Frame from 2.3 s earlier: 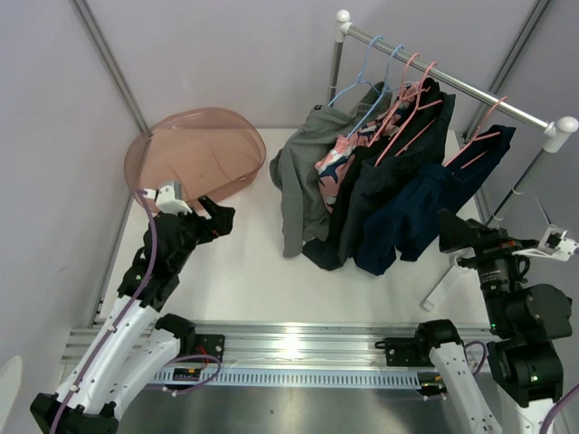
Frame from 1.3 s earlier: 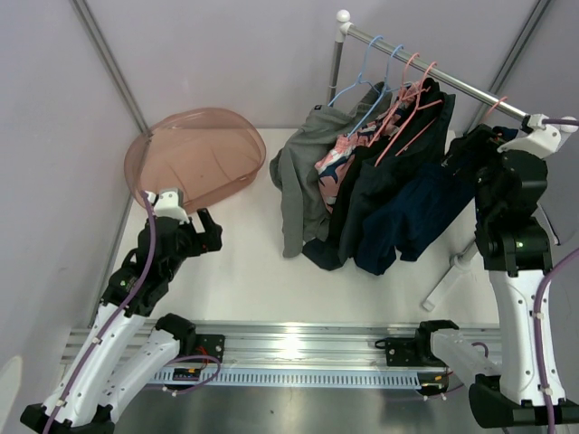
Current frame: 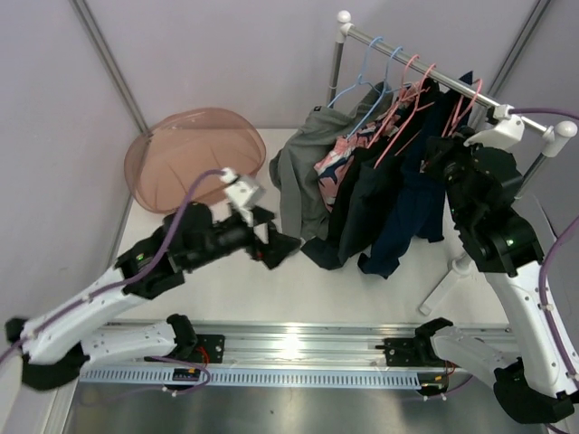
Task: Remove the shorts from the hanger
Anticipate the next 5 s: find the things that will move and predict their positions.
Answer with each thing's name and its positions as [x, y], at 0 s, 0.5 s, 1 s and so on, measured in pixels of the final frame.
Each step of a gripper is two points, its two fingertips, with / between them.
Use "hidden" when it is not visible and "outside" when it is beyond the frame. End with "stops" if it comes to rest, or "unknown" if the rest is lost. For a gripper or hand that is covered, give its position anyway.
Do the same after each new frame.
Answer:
navy blue shorts: [414, 190] [419, 193] [423, 198] [423, 215] [424, 223] [417, 222] [407, 235] [381, 276] [358, 297] [291, 249] [215, 165]
pink hanger: [450, 132] [461, 134] [467, 137] [465, 159] [464, 174] [463, 204] [459, 217] [460, 182] [467, 159] [472, 162] [469, 166]
robot's left gripper: [277, 215]/[302, 240] [382, 243]/[402, 275] [407, 244]/[408, 246] [378, 295]/[378, 295] [378, 321]/[378, 321] [401, 257]/[401, 257] [394, 209]/[394, 209] [345, 284]/[345, 284] [321, 280]/[321, 280] [266, 189]/[266, 189] [201, 39]/[201, 39]
robot's right gripper: [433, 138]/[433, 138] [445, 140]/[446, 140] [451, 141]/[451, 141] [463, 145]/[463, 145] [462, 149]/[463, 150] [467, 169]/[467, 169] [441, 214]/[441, 214] [444, 161]/[444, 161] [468, 138]/[468, 138] [454, 136]/[480, 160] [448, 170]/[474, 192]

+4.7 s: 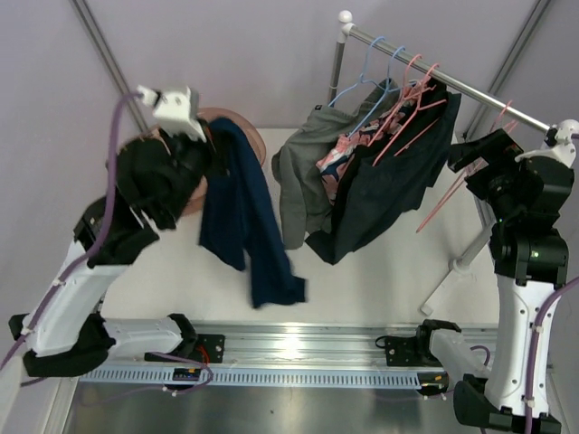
navy blue shorts: [246, 217] [193, 127] [216, 155] [233, 173] stops
dark slate shorts: [391, 183] [391, 183] [391, 183] [391, 183] [391, 183] [389, 184] [391, 183] [402, 178] [402, 191] [400, 200] [394, 222]
pink hanger: [473, 165] [466, 167] [471, 165] [470, 162] [453, 147] [434, 141] [433, 147] [440, 158] [447, 159] [450, 161] [451, 163]
pink hanger: [413, 118] [413, 118] [413, 118] [413, 118] [414, 118] [414, 118] [418, 118] [437, 111] [440, 118] [442, 125] [432, 146]
robot's left gripper: [227, 131]/[227, 131] [188, 21]/[188, 21] [182, 90]/[219, 87] [177, 137]/[213, 129] [188, 194]/[221, 190] [192, 221]/[223, 219] [195, 223]/[226, 222] [274, 197]/[301, 219] [362, 218]/[383, 247] [382, 227]/[382, 227] [345, 283]/[345, 283]
robot's right gripper: [454, 146]/[480, 170] [441, 178]/[467, 200] [448, 178]/[476, 199] [441, 151]/[464, 170] [379, 125]/[403, 139] [386, 130]/[399, 138] [395, 138]/[396, 138] [413, 128]/[413, 129] [410, 132]/[410, 132] [415, 135]/[415, 135] [418, 139]/[418, 140]

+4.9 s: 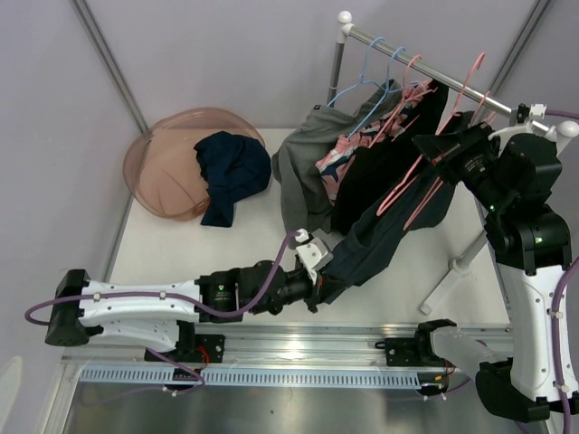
dark slate shorts: [394, 222] [396, 222] [369, 241] [346, 272] [335, 288] [313, 275] [232, 220] [221, 153] [214, 155] [208, 169] [208, 169]
pink hanger: [451, 165] [457, 154] [451, 169] [465, 157] [468, 154] [473, 153] [470, 153] [467, 158] [464, 160] [471, 166] [479, 163]
pink hanger: [432, 146] [432, 146] [429, 157] [428, 143] [441, 130] [448, 143] [448, 151] [453, 153] [458, 157] [457, 157] [468, 158]
robot's left gripper: [346, 282]/[346, 282] [373, 246]/[373, 246] [357, 203]/[357, 203] [308, 265]/[308, 265] [301, 280]/[301, 280] [281, 238]/[281, 238] [214, 144]/[214, 144] outside [153, 112]/[187, 104] [163, 160]/[197, 149] [174, 220]/[207, 215]
robot's right gripper: [419, 138]/[419, 138] [414, 141]/[414, 141] [415, 146]/[415, 146] [400, 140]/[400, 140] [422, 123]/[422, 123] [432, 140]/[432, 140] [432, 131]/[430, 159] [424, 155]/[429, 177] [431, 143]/[441, 160] [396, 86]/[412, 107] [394, 100]/[413, 117]

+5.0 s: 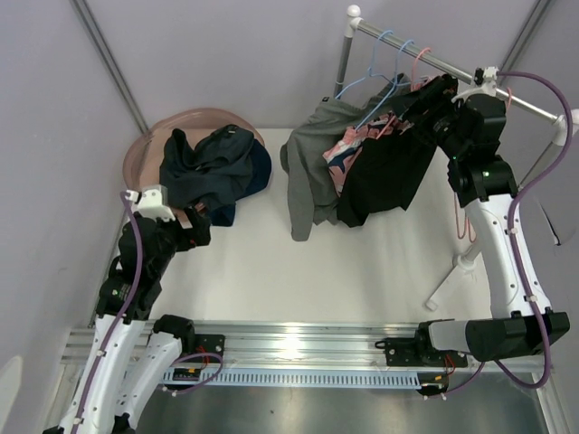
black shorts: [392, 164] [390, 166] [391, 166] [392, 166] [387, 181] [382, 196] [378, 211] [372, 197] [351, 238] [293, 290] [288, 295]
pink patterned shorts: [369, 143] [368, 144] [367, 146] [366, 148] [371, 149] [375, 149] [379, 149] [385, 149] [386, 155] stops
pink hanger: [479, 163] [475, 160] [471, 160] [467, 161] stops
pink hanger: [469, 158] [467, 157] [462, 157] [457, 157] [455, 157] stops
pink hanger: [411, 100] [412, 100] [414, 98] [417, 97] [422, 103] [417, 119] [408, 134] [393, 134] [410, 133] [420, 124] [430, 120]
robot's left gripper: [176, 223]/[208, 219] [181, 224]/[213, 220] [187, 222]/[218, 220] [287, 189]/[310, 211] [352, 190]/[366, 216] [357, 217]/[357, 217] [322, 265]/[322, 265] [354, 197]/[354, 197] [328, 209]/[328, 209] [272, 237]/[272, 237] [271, 245]/[271, 245]
robot's right gripper: [391, 100]/[411, 118] [385, 122]/[392, 129] [383, 128]/[383, 128] [388, 116]/[388, 116] [391, 126]/[391, 126] [395, 127]/[395, 127] [393, 130]/[393, 130] [375, 131]/[375, 131] [398, 130]/[398, 130] [404, 124]/[404, 124] [411, 117]/[411, 117]

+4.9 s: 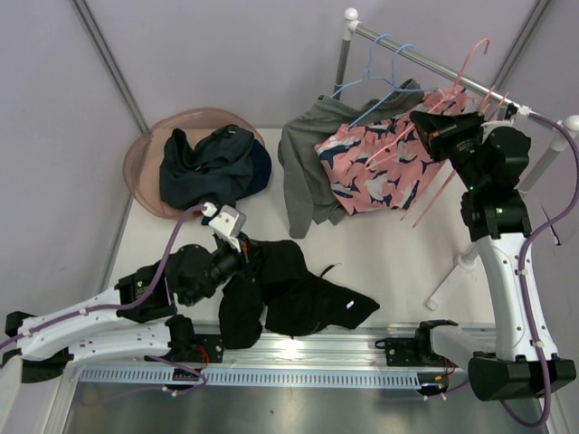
black shorts: [288, 296] [289, 293] [250, 221] [212, 159] [190, 151] [183, 174] stops
pink patterned shorts: [388, 156] [388, 156] [388, 156] [388, 156] [388, 156] [388, 156] [388, 156] [388, 156] [388, 156] [396, 148] [401, 148]
pink hanger: [430, 118] [432, 139] [432, 142] [431, 144] [430, 145] [437, 147] [445, 148] [450, 148] [444, 148] stops
light blue hanger: [393, 92] [393, 92] [393, 92] [393, 92] [393, 92] [393, 92] [393, 92] [393, 92] [393, 92] [394, 91] [405, 82]
robot's left gripper: [272, 245]/[272, 245] [264, 236]/[264, 236] [219, 152]/[219, 152] [178, 74]/[178, 74] [106, 19]/[106, 19] [147, 105]/[183, 99] [184, 170]/[218, 168] [190, 222]/[222, 225] [191, 222]/[223, 225] [192, 222]/[224, 226] [225, 202]/[253, 214]
robot's right gripper: [413, 114]/[413, 114] [407, 120]/[408, 137] [415, 128]/[419, 156] [427, 151]/[446, 177] [434, 158]/[459, 183] [467, 134]/[491, 154] [377, 103]/[402, 120] [368, 111]/[391, 125] [353, 110]/[369, 120] [354, 119]/[354, 119] [371, 111]/[371, 111]

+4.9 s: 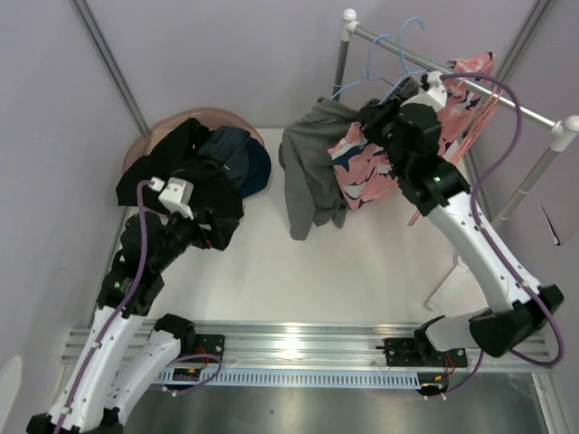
pink patterned shorts: [404, 142] [388, 175] [377, 183] [362, 188] [360, 196] [363, 201] [345, 219] [311, 258] [307, 266] [304, 270] [300, 266]
light blue hanger: [404, 78] [405, 100] [398, 105] [391, 111] [378, 116] [369, 116] [387, 113] [409, 114] [406, 129] [406, 137] [415, 132]
robot's left gripper: [209, 212]/[238, 220] [298, 176]/[315, 202] [332, 180]/[338, 193] [313, 215]/[313, 215] [302, 242]/[302, 242] [345, 188]/[345, 188] [311, 198]/[311, 198] [261, 235]/[261, 235] [263, 244]/[263, 244] [261, 240]/[261, 240] [250, 228]/[250, 228]
robot's right gripper: [365, 110]/[365, 110] [363, 123]/[363, 123] [347, 127]/[347, 127] [364, 117]/[364, 117] [355, 121]/[355, 121] [335, 120]/[335, 120] [366, 115]/[366, 115] [380, 109]/[380, 109] [374, 116]/[374, 118] [385, 110]/[386, 141] [384, 142]/[401, 171]

